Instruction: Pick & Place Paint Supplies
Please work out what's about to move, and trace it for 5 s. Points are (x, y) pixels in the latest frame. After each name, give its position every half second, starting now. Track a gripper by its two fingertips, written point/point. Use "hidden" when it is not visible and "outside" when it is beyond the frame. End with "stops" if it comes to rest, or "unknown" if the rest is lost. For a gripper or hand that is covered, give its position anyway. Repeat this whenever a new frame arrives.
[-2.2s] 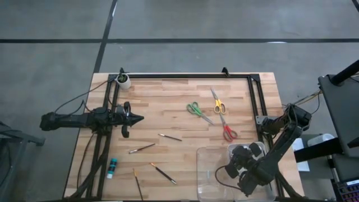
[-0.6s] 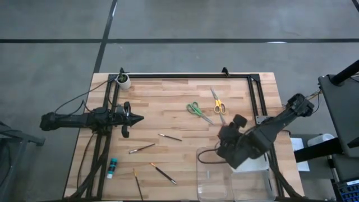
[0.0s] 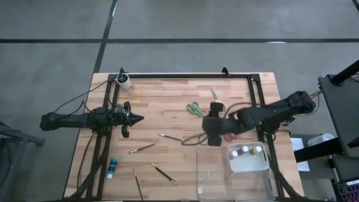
robot's left gripper: (144, 118)/(144, 118) (144, 118)/(144, 118) (144, 118)/(144, 118) (144, 118)/(144, 118) (144, 118)/(144, 118) (144, 118)/(144, 118) (144, 118)/(144, 118) (144, 120)/(144, 120) (139, 116)/(139, 116) (142, 119)/(142, 119) (130, 138)/(132, 139)
robot's right gripper: (202, 126)/(202, 118) (192, 114)/(190, 106) (203, 99)/(204, 91) (205, 101)/(205, 93) (202, 103)/(203, 95) stops

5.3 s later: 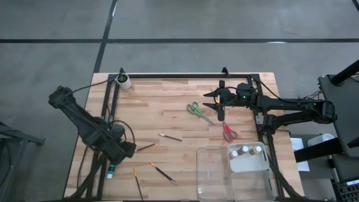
robot's left gripper: (120, 146)/(127, 148) (111, 157)/(120, 160) (110, 163)/(118, 166) (108, 167)/(115, 171) (110, 165)/(117, 169) (111, 164)/(118, 168) (109, 162)/(116, 167) (110, 162)/(117, 166) (110, 163)/(117, 167) stops

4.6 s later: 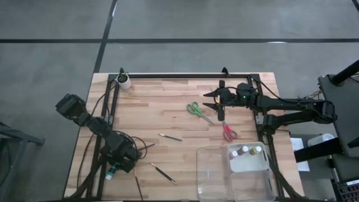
teal paint bottle with white cap: (113, 170) (113, 170) (113, 170) (113, 170) (114, 170) (115, 171) (116, 171) (123, 167) (134, 161) (144, 146) (147, 131)
robot's left gripper: (111, 165)/(118, 170) (111, 165)/(118, 169) (112, 165)/(119, 170) (112, 165)/(119, 170) (113, 165)/(119, 169) (114, 166)/(118, 169) (116, 165)/(121, 168) (124, 162)/(129, 165) (134, 156)/(140, 158) (143, 142)/(148, 143) (146, 127)/(151, 127)

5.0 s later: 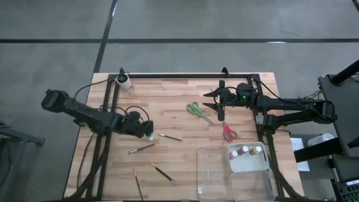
teal paint bottle with white cap: (147, 131) (149, 122) (149, 114) (148, 108) (153, 109) (159, 115) (164, 116) stops
robot's left gripper: (146, 127)/(151, 127) (148, 120)/(151, 117) (146, 114)/(149, 110) (147, 103)/(150, 100) (148, 103)/(152, 101) (158, 114)/(162, 111) (161, 114)/(165, 111) (161, 109)/(167, 108) (159, 100)/(162, 109) (162, 106)/(160, 114) (167, 106)/(164, 114)

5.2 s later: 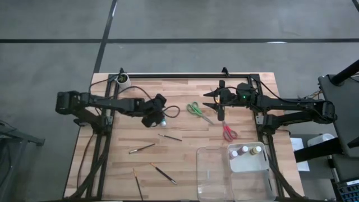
robot's left gripper: (165, 107)/(160, 114) (166, 108)/(160, 115) (165, 114)/(157, 118) (171, 115)/(164, 120) (166, 119)/(159, 124) (169, 117)/(161, 122) (169, 117)/(162, 123) stops

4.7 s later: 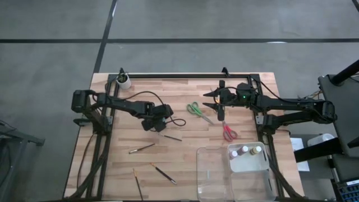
teal paint bottle with white cap: (163, 117) (162, 117) (162, 117) (162, 117) (168, 116) (177, 113) (185, 111) (189, 107) (191, 105) (194, 109) (197, 112)
robot's left gripper: (167, 117)/(160, 122) (166, 119)/(162, 121) (167, 118)/(162, 121) (167, 118)/(163, 121) (175, 115)/(172, 119) (183, 110)/(182, 115) (188, 106)/(189, 112) (192, 104)/(193, 109) (194, 102)/(195, 108) (198, 106)/(199, 111) (203, 112)/(204, 117)

